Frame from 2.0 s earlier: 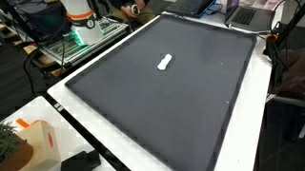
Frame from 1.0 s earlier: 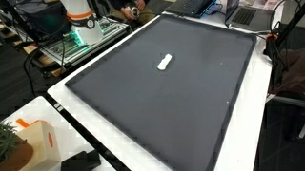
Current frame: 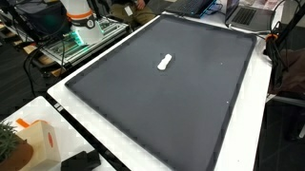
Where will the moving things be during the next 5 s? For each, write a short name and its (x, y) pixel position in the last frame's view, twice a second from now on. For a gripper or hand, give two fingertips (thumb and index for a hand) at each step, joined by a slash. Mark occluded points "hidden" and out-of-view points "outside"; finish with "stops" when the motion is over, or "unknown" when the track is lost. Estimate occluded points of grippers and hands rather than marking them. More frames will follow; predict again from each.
hand on the right: (137, 5)/(140, 9) (137, 5)/(140, 9) (137, 5)/(140, 9) (136, 5)/(139, 9) (137, 5)/(140, 9) (132, 3)/(134, 7) outside outside (123, 3)/(126, 7) outside outside
gripper: outside outside outside outside outside (145, 10)/(156, 1) (141, 18)/(152, 9) (147, 24)/(158, 13) (154, 43)/(163, 31) (154, 51)/(163, 40) (154, 51)/(164, 40)

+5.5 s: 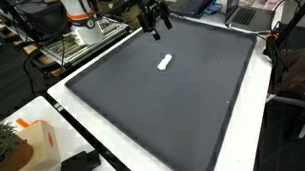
gripper: (160, 39)/(170, 29) (160, 40)/(170, 30) (158, 46)/(168, 35) (162, 51)/(173, 40) (165, 53)/(176, 41) (159, 60)/(172, 49) (163, 50)/(174, 39) (165, 44)/(176, 33) (165, 39)/(177, 31) (166, 33)/(179, 24) (166, 33)/(179, 23)

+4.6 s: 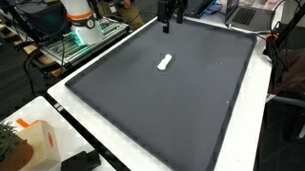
VR controller: hidden hidden (119, 2) (117, 2) (117, 3) (113, 1) hidden (113, 0) hidden (113, 4) (114, 8)
hand on the left: outside outside (106, 1)/(107, 6) outside (109, 1)/(110, 5) (110, 1)/(111, 5) (108, 1)/(109, 3) (109, 1)/(111, 5) outside (109, 3)/(111, 9) (110, 5)/(112, 12)
gripper: (167, 33)/(179, 24) (166, 33)/(179, 23) (172, 32)/(186, 22) (175, 34)/(189, 24) (176, 42)/(189, 31) (178, 48)/(191, 37) (179, 49)/(192, 38) (178, 54)/(189, 44) (176, 53)/(187, 42) (177, 55)/(189, 45) (176, 61)/(188, 52)

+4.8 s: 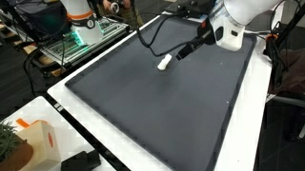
VR controller: (114, 7) (115, 9) (115, 10) (116, 11) (119, 5) (119, 2) hidden hidden hidden hidden hidden
gripper: (177, 59)/(190, 49) (175, 63)/(186, 53) (173, 61)/(184, 52) (173, 61)/(185, 51) (173, 63)/(185, 53) (178, 59)/(191, 49) (168, 54)/(183, 45) (154, 48)/(170, 39) (155, 47)/(170, 38) (160, 44)/(175, 33) (159, 38)/(174, 26)

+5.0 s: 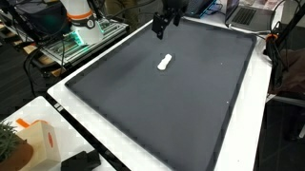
gripper: (159, 38)/(174, 26) (153, 36)/(167, 24) (160, 38)/(174, 25) (141, 32)/(155, 21) (129, 20)/(143, 8) (132, 18)/(145, 6) (141, 1)/outside outside outside outside outside

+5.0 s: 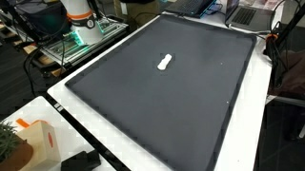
teal measuring scoop: (163, 2) (162, 2) (162, 3) (162, 2) (161, 4) (158, 11) (153, 21) (148, 31) (150, 38) (154, 44) (158, 50)
gripper: outside outside outside outside outside outside outside (149, 14)/(151, 9) (148, 24)/(148, 18) (154, 32)/(152, 26) (161, 40)/(157, 34)

